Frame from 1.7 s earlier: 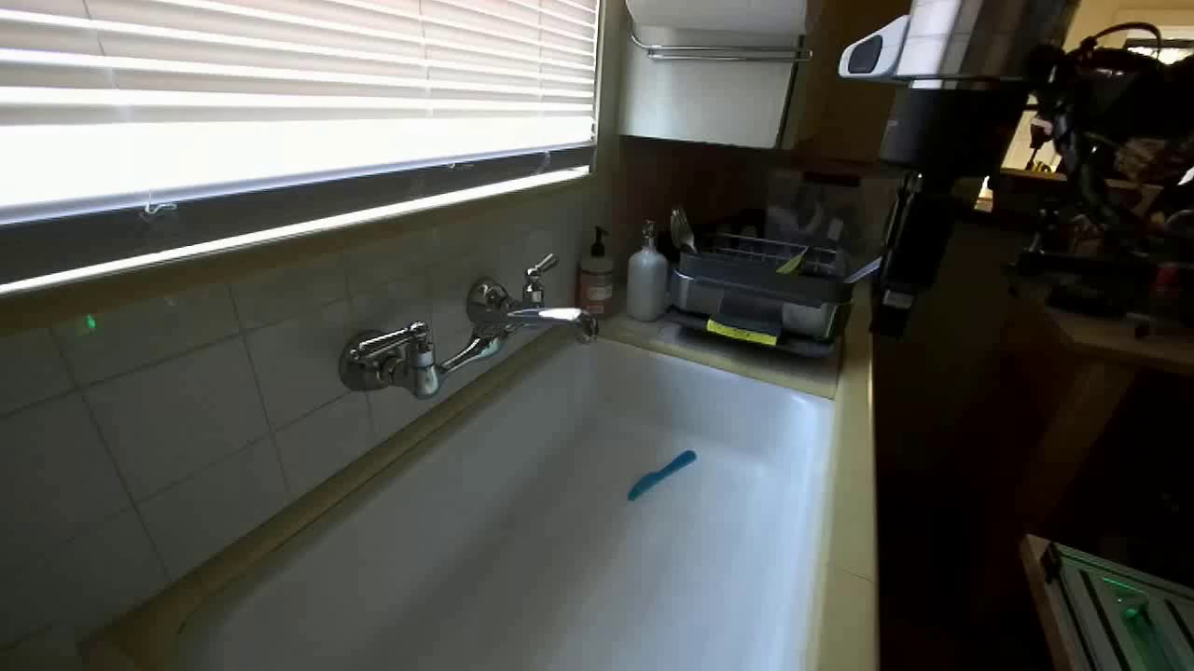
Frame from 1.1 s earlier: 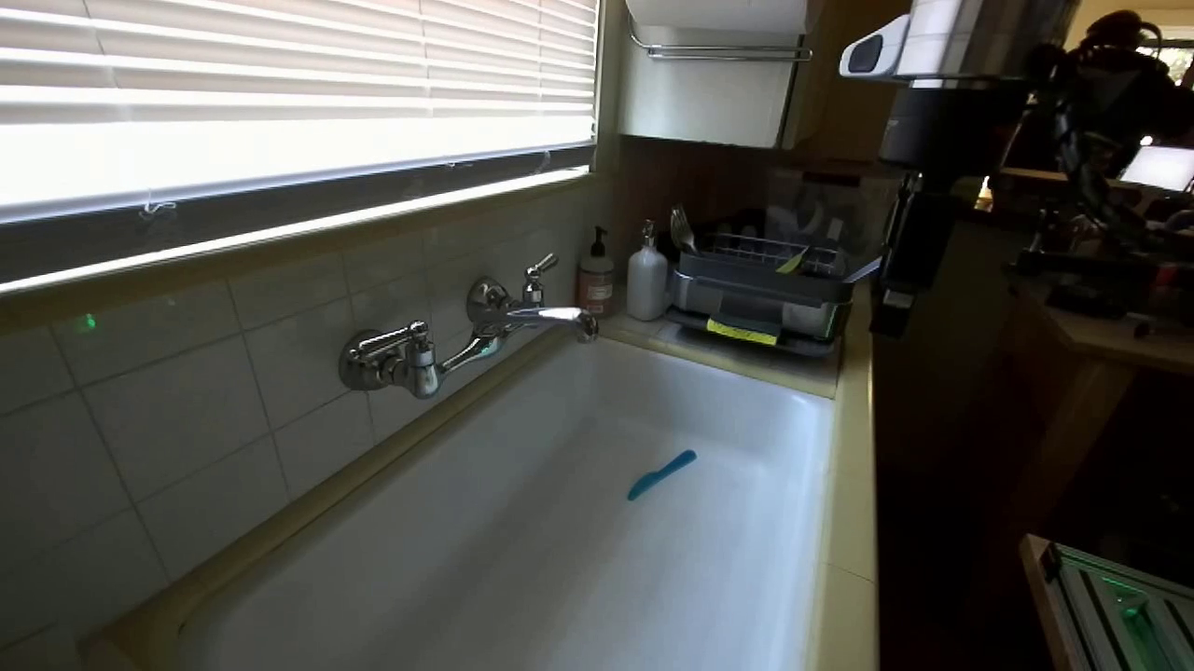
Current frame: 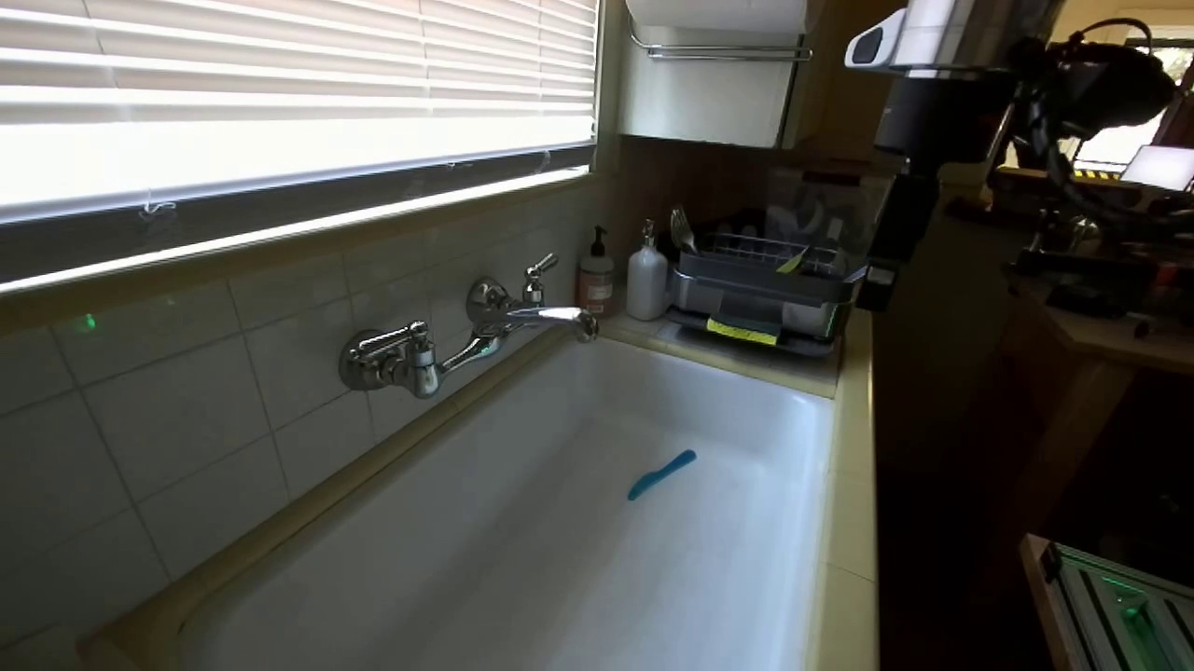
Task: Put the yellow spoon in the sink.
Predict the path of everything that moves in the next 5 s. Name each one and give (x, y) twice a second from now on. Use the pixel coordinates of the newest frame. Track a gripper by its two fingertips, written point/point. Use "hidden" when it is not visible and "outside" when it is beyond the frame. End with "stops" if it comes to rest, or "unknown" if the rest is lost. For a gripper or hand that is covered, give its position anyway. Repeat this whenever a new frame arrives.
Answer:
gripper: (879, 282)/(870, 311) (857, 225)/(826, 230) (839, 221)/(806, 224) (799, 219)/(752, 214) (786, 222)/(736, 213) (806, 226)/(754, 214) (805, 250)/(753, 236) (820, 256)/(769, 242) (813, 268)/(768, 255) (791, 268)/(776, 263) (782, 261)/(779, 260)

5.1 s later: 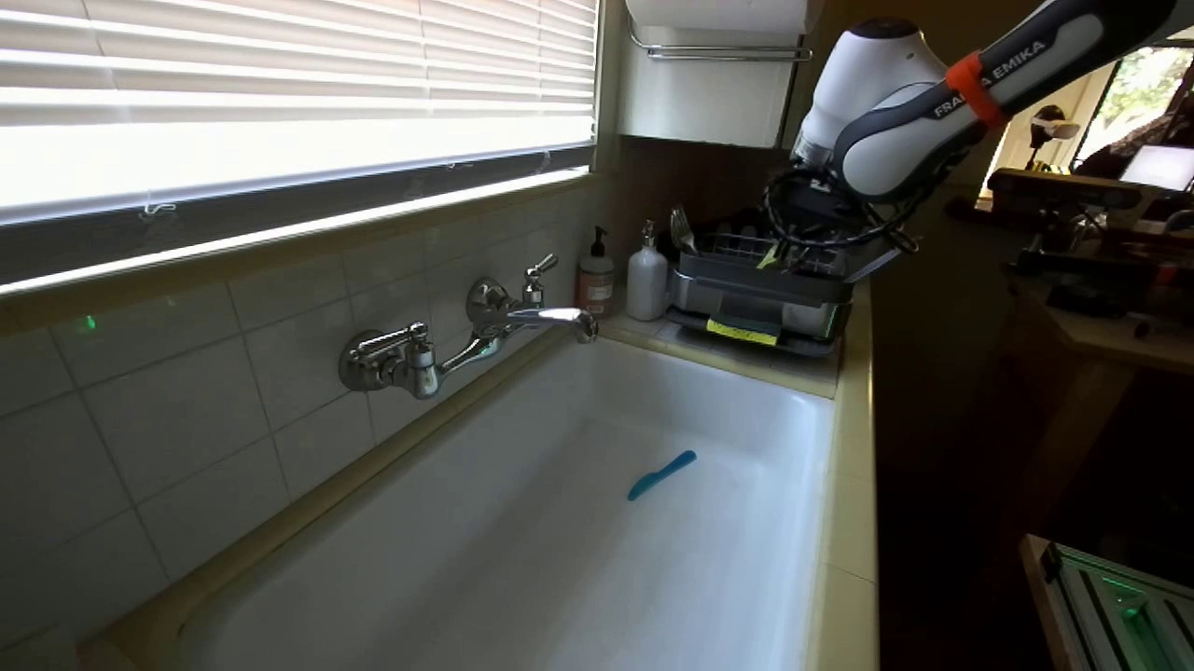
yellow plastic spoon: (776, 248) (761, 236) (744, 221) (725, 218) (704, 266) (689, 314) (680, 362) (676, 382) (677, 391) (660, 417) (639, 446)
gripper: (782, 256)/(779, 255) (788, 219)/(785, 218) (775, 189)/(772, 188) (757, 197)/(754, 196) (737, 242)/(733, 242) (722, 291)/(718, 291) (709, 334)/(705, 334) (704, 356)/(701, 356) (704, 357)/(701, 357) (686, 393)/(683, 393) (665, 420)/(662, 420)

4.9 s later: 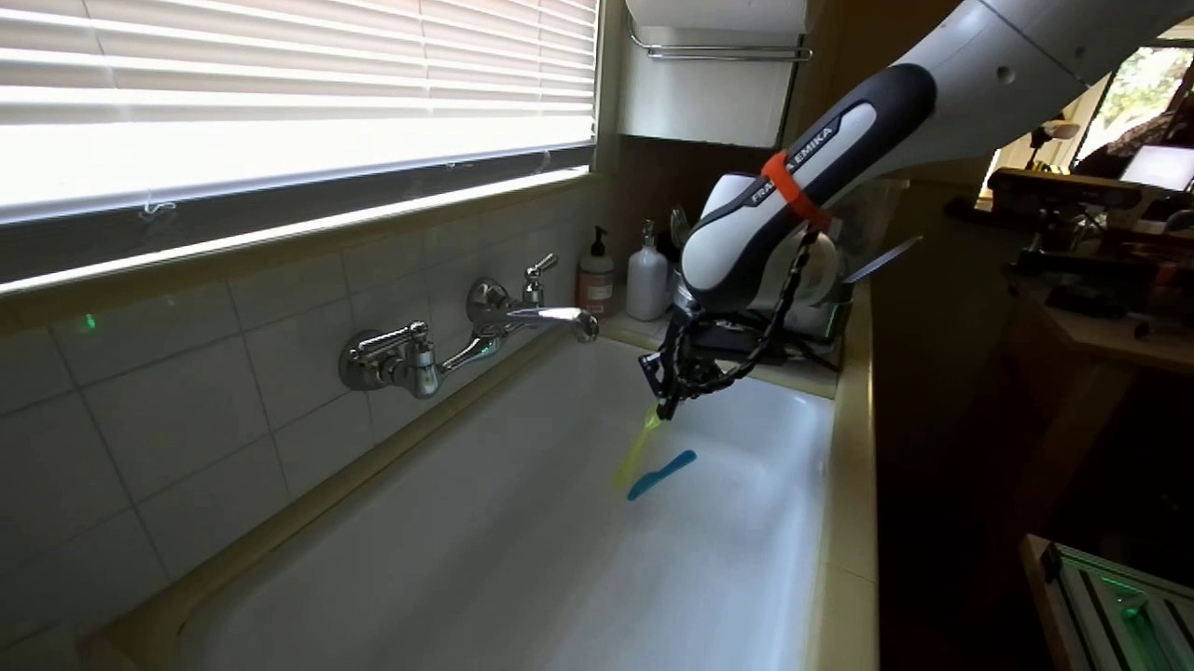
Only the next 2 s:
yellow plastic spoon: (640, 445) (636, 453) (632, 460) (660, 490) (660, 490)
gripper: (666, 417)/(663, 417) (662, 431)/(659, 431) (659, 430)/(653, 430) (675, 435)/(641, 436) (680, 419)/(630, 417)

